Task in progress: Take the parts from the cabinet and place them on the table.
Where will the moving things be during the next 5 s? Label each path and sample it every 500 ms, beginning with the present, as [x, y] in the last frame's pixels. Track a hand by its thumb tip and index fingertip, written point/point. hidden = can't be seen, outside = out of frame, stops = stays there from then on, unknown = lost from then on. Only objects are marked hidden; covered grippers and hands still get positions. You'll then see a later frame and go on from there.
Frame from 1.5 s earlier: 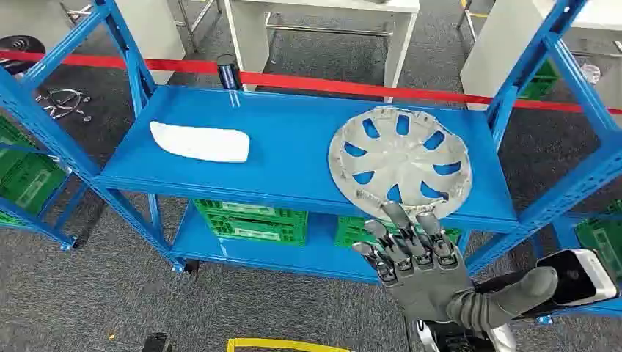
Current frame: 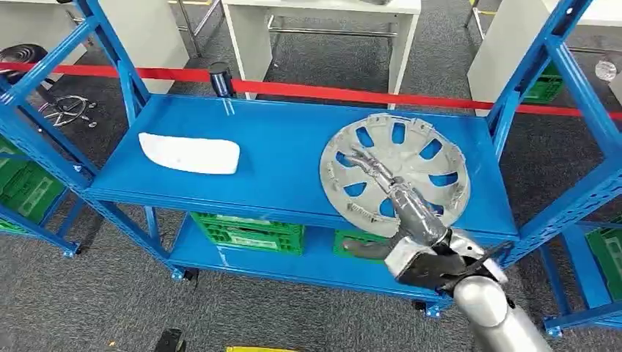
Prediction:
silver plastic hubcap: [395, 175] [392, 177] [389, 180] [389, 181] [391, 181] [394, 182] [391, 183] [382, 189] [390, 185] [394, 131] [424, 53]
right robot hand: [345, 245]/[346, 158] [357, 243]/[354, 180] [370, 241]/[362, 202] [378, 239]/[368, 216] [382, 239]/[371, 216] [385, 239]/[375, 216] [385, 239]/[377, 218] [385, 242]/[379, 228] [385, 236]/[380, 221] [388, 188]/[389, 167] [420, 131]/[426, 104]

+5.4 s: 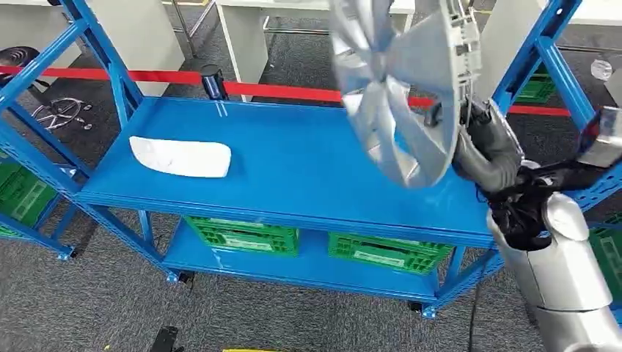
silver plastic hubcap: [398, 71] [368, 119] [338, 174] [333, 212] [343, 216] [372, 214] [391, 214] [394, 215] [396, 210] [396, 204] [394, 202]
right robot hand: [444, 136]/[430, 117] [455, 197]/[445, 187] [440, 258]/[423, 247] [442, 309]/[432, 300] [459, 339]/[449, 334] [491, 349]/[481, 347] outside outside outside outside outside

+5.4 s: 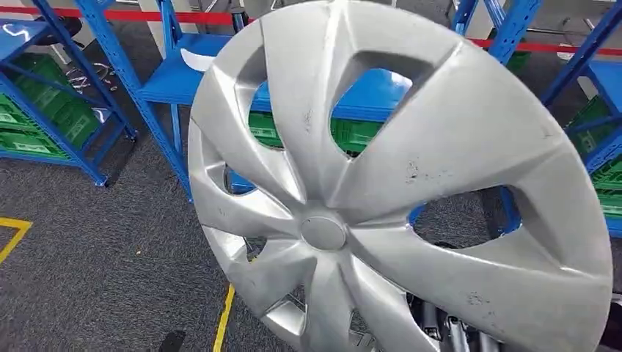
silver plastic hubcap: [392, 200] [393, 197] [393, 198] [398, 202] [400, 202] [404, 200] [408, 198] [411, 196] [417, 193] stops

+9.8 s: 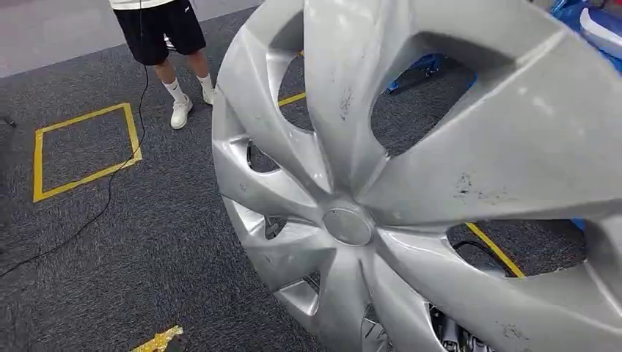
silver plastic hubcap: [427, 191] [432, 191] [438, 187] [438, 187] [440, 185] [446, 185] [452, 182] [457, 180] [462, 179] [465, 176] [467, 176]

